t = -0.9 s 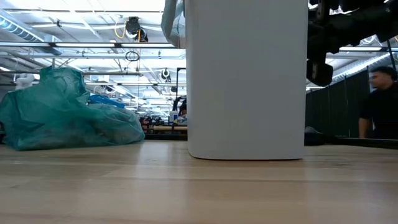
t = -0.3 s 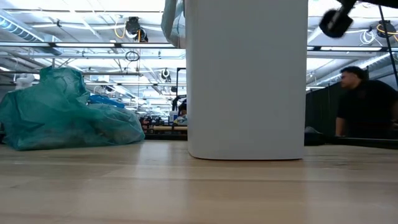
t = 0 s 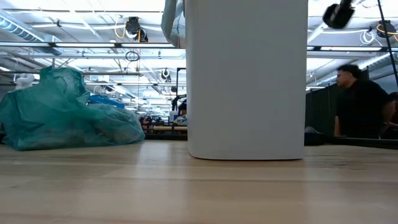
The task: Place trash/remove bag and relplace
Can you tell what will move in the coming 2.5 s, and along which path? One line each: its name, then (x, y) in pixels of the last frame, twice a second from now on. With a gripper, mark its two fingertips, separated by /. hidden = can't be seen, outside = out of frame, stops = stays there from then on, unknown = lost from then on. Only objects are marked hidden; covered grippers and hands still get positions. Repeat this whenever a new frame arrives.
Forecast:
robot's right gripper: outside outside (316, 21)/(316, 21) (315, 43)/(315, 43) (313, 44)/(313, 44) (318, 77)/(318, 77)

